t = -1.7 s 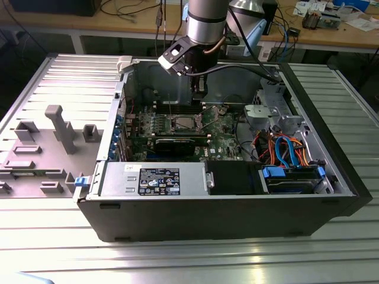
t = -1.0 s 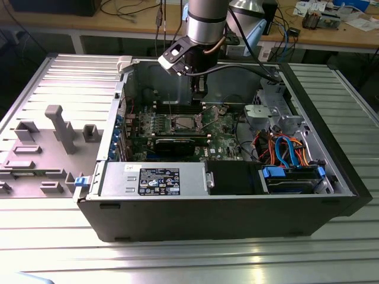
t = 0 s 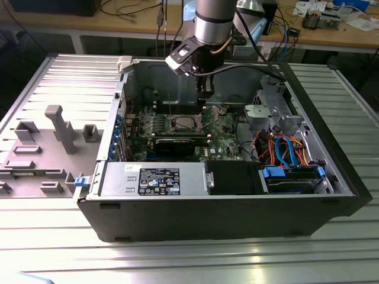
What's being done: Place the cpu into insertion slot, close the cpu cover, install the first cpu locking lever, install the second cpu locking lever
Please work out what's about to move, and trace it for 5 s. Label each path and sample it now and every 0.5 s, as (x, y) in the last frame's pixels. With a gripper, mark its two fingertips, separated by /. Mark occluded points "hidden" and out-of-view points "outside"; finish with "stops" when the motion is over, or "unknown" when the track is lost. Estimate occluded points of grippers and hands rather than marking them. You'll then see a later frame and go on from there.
gripper: (200, 105)/(200, 104) (203, 105)/(203, 104) (206, 105)/(206, 104) (210, 105)/(210, 104) (212, 105)/(212, 104) (212, 105)/(212, 104) (212, 105)/(212, 105) (214, 105)/(214, 105) (216, 106)/(216, 106) (219, 107)/(219, 107) (222, 108)/(222, 108)

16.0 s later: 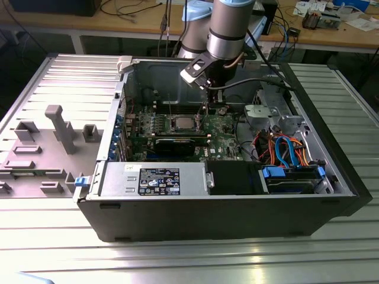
metal CPU socket cover: (202, 115) (202, 115) (201, 115) (201, 115) (201, 115) (200, 115) (200, 115) (199, 115) (196, 116) (187, 121) (185, 122)
gripper: (210, 113)/(210, 113) (210, 113)/(210, 113) (209, 113)/(209, 113) (208, 113)/(208, 113) (208, 114)/(208, 113) (207, 114)/(207, 114) (206, 114)/(206, 114) (205, 114)/(205, 114) (203, 114)/(203, 114) stops

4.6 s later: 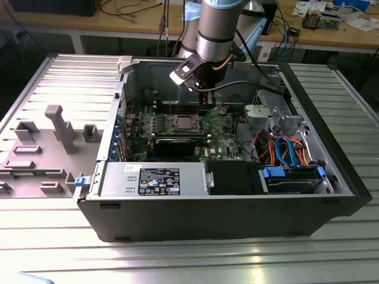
gripper: (202, 115)/(202, 114) (202, 115)/(202, 114) (202, 115)/(202, 114) (199, 115)/(199, 115) (195, 115)/(195, 115) (192, 117)/(192, 117) (191, 118)/(191, 118) (189, 118)/(189, 118) (187, 119)/(187, 119) (183, 120)/(183, 120) (181, 120)/(181, 120)

